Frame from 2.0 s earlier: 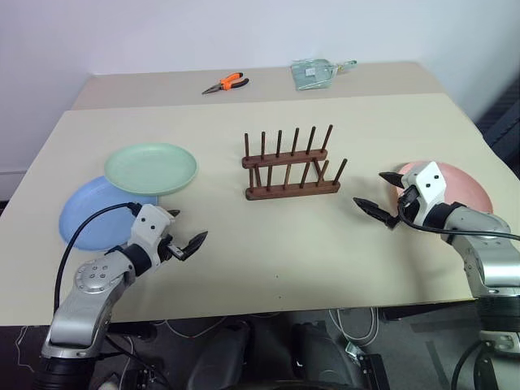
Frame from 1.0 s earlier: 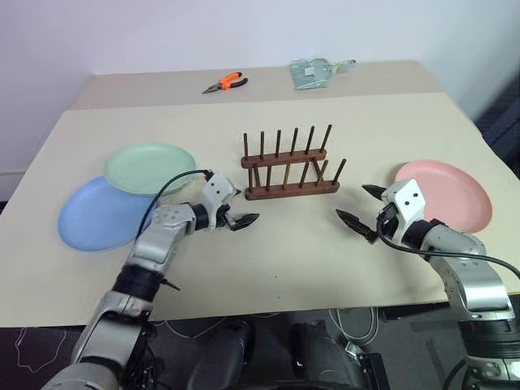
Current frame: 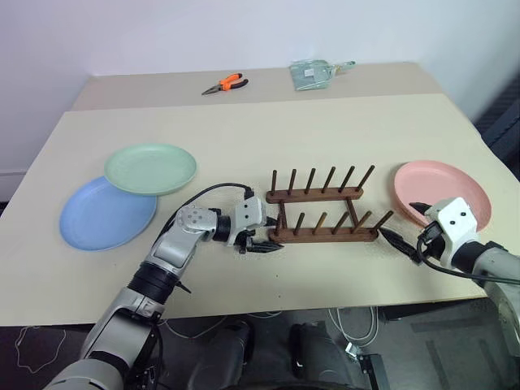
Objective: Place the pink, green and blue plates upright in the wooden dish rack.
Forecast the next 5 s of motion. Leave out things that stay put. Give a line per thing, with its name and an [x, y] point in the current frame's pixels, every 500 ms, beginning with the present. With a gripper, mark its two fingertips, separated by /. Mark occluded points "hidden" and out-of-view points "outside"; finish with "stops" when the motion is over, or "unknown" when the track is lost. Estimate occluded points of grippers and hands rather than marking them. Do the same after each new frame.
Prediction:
wooden dish rack: [323, 211] [325, 211] [322, 201] [313, 179] [312, 173] stops
pink plate: [444, 197] [444, 197] [444, 197] [444, 197] [444, 197] [444, 197] [439, 159] [388, 86] [373, 105] [367, 129] [366, 140]
left gripper: [279, 222]/[284, 246] [265, 246]/[267, 254] [287, 239]/[289, 243] [283, 214]/[285, 218] [284, 209]/[287, 212] [292, 210]/[294, 214] [292, 214]/[295, 219] [279, 207]/[281, 210] [280, 206]/[282, 210] [277, 203]/[285, 213] [206, 171]/[230, 180]
right gripper: [409, 204]/[379, 227] [389, 240]/[381, 248] [362, 229]/[359, 232] [349, 203]/[346, 206] [372, 201]/[369, 206] [414, 208]/[409, 217] [415, 175]/[409, 180] [396, 93]/[389, 96] [383, 103]/[376, 105] [402, 93]/[385, 97] [380, 89]/[354, 116]

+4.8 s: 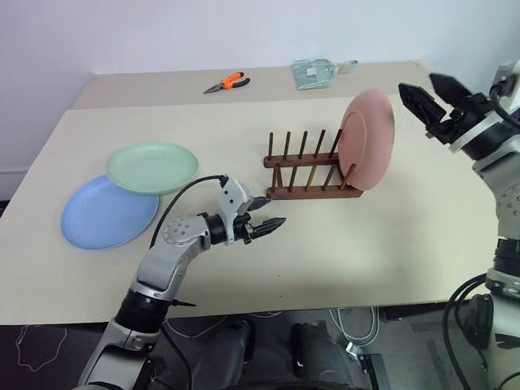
green plate: [152, 169] [152, 169] [152, 167] [203, 112] [249, 74] [259, 88] [297, 80] [325, 94] [321, 132] [320, 140] [320, 140]
left gripper: [271, 199]/[286, 219] [108, 130]/[147, 121] [110, 179]/[130, 171] [157, 117]/[171, 114] [201, 71]/[210, 73] [164, 57]/[184, 41] [179, 118]/[207, 118] [228, 179]/[252, 202] [235, 183]/[259, 208] [158, 185]/[189, 191] [62, 188]/[102, 168]
right gripper: [430, 74]/[399, 84] [305, 111]/[287, 163] [280, 146]/[267, 193] [272, 130]/[260, 179] [265, 120]/[256, 165] [268, 131]/[267, 150] [298, 121]/[296, 126] [322, 125]/[317, 126] [333, 134]/[314, 145] [302, 127]/[284, 160] [259, 118]/[248, 173]

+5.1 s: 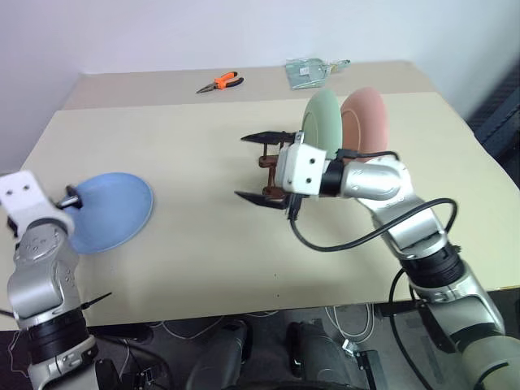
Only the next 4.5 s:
pink plate: [362, 138] [362, 140] [360, 140] [351, 137] stops
green plate: [322, 140] [322, 141] [320, 141] [312, 139] stops
blue plate: [103, 213] [117, 201] [158, 154] [224, 109] [227, 102] [251, 65] [261, 97] [270, 129] [274, 142] [274, 142]
left gripper: [37, 219]/[71, 193] [64, 210]/[82, 203] [110, 155]/[117, 158] [160, 83]/[172, 81] [111, 65]/[149, 51] [161, 178]/[191, 191] [180, 183]/[208, 197] [199, 188]/[226, 203] [193, 191]/[219, 205] [157, 193]/[185, 205]
right gripper: [240, 139]/[235, 192] [239, 151]/[235, 201] [239, 152]/[236, 197] [235, 141]/[236, 167] [236, 142]/[238, 150] [255, 99]/[245, 103] [268, 100]/[249, 112] [281, 101]/[252, 122] [326, 110]/[292, 136] [419, 158]/[388, 176]

